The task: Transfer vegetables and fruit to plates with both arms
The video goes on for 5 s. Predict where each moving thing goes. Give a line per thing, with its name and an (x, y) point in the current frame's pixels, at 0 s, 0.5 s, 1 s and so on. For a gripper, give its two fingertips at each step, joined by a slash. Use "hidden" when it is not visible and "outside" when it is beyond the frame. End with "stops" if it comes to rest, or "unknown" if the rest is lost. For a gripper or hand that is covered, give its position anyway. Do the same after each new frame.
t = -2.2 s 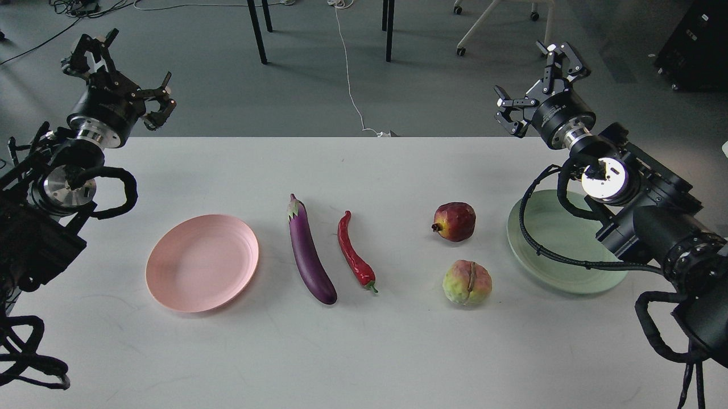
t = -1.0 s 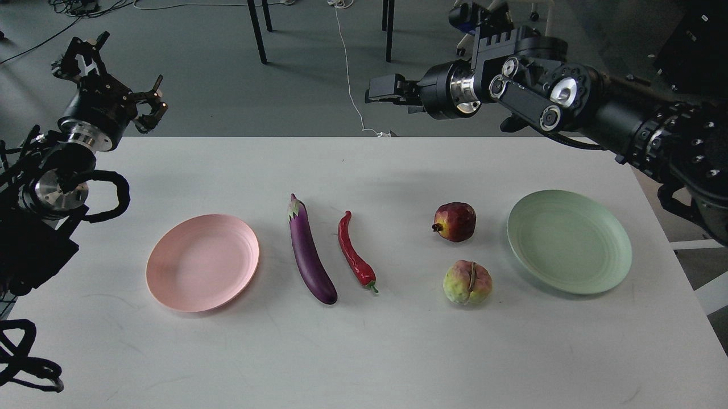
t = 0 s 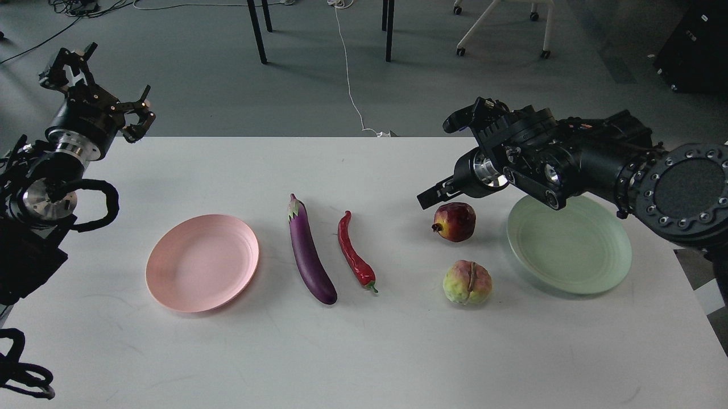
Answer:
dark red pomegranate: (454, 222) (454, 227) (465, 224) (526, 207) (572, 229) (573, 229) (573, 229) (573, 229) (574, 230) (576, 229) (583, 222)
yellow-pink peach: (468, 283) (468, 283) (468, 283) (468, 283) (468, 283) (467, 284) (467, 286) (472, 284) (491, 264) (537, 238) (551, 254)
robot's left gripper: (90, 47)/(142, 84) (90, 52)/(141, 89) (85, 51)/(137, 88) (87, 50)/(139, 87) (89, 50)/(140, 87) (91, 45)/(143, 83) (79, 46)/(131, 84) (69, 48)/(122, 86) stops
robot's right gripper: (424, 200)/(458, 185) (429, 221)/(458, 207) (435, 230)/(451, 221) (519, 203)/(539, 194) (549, 223)/(589, 208) (477, 234)/(510, 212) (445, 264)/(475, 236) (464, 294)/(485, 272) (467, 259)/(485, 240) (543, 255)/(567, 233) (540, 264)/(572, 237)

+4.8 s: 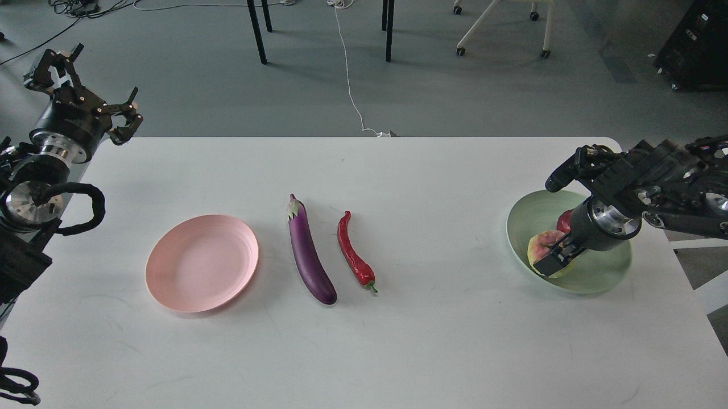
dark red pomegranate: (579, 225) (589, 218) (597, 217) stops
purple eggplant: (308, 252) (308, 252) (308, 252) (308, 252) (308, 252) (303, 250) (299, 249) (305, 215) (194, 250) (190, 257) (184, 259)
robot's left gripper: (76, 49)/(129, 86) (80, 41)/(132, 81) (211, 23)/(230, 75) (331, 147)/(298, 143) (347, 220)/(309, 205) (322, 233)/(287, 219) (309, 241)/(301, 238) (317, 204)/(312, 202) (205, 241)/(196, 239) (213, 244)/(180, 240) (264, 201)/(231, 194)
robot's right gripper: (540, 269)/(571, 241) (535, 222)/(572, 201) (526, 80)/(547, 108) (661, 9)/(617, 64) (678, 65)/(624, 106) (674, 64)/(620, 105) (675, 64)/(622, 106) (678, 64)/(624, 105) (673, 62)/(620, 103) (661, 54)/(609, 97) (669, 63)/(617, 105)

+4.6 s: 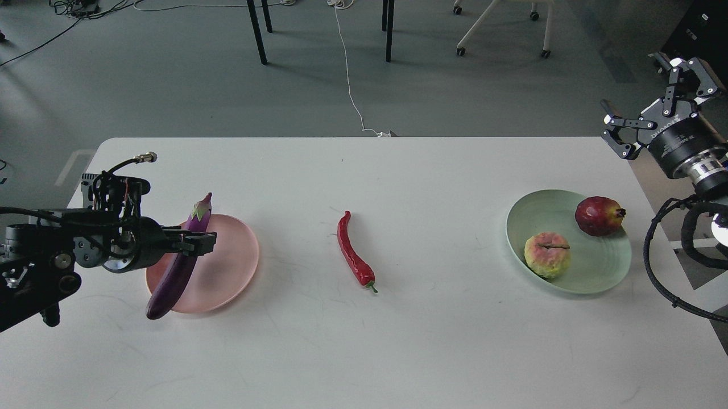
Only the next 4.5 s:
red chili pepper: (354, 254) (354, 254) (354, 254) (352, 257) (343, 262) (313, 254) (231, 242) (214, 265) stops
robot's left gripper: (213, 238)/(179, 234) (301, 193)/(269, 184) (373, 234)/(344, 218) (356, 245)/(328, 229) (345, 249)/(337, 244) (335, 232)/(331, 229) (254, 227)/(236, 217) (257, 220)/(219, 203) (280, 79)/(258, 114) outside/(238, 47)
robot's right gripper: (660, 53)/(608, 97) (685, 64)/(632, 107) (703, 67)/(648, 110) (708, 61)/(651, 104) (709, 61)/(652, 104) (709, 61)/(652, 104) (706, 60)/(650, 103) (709, 62)/(652, 106) outside/(668, 81) (691, 44)/(630, 81)

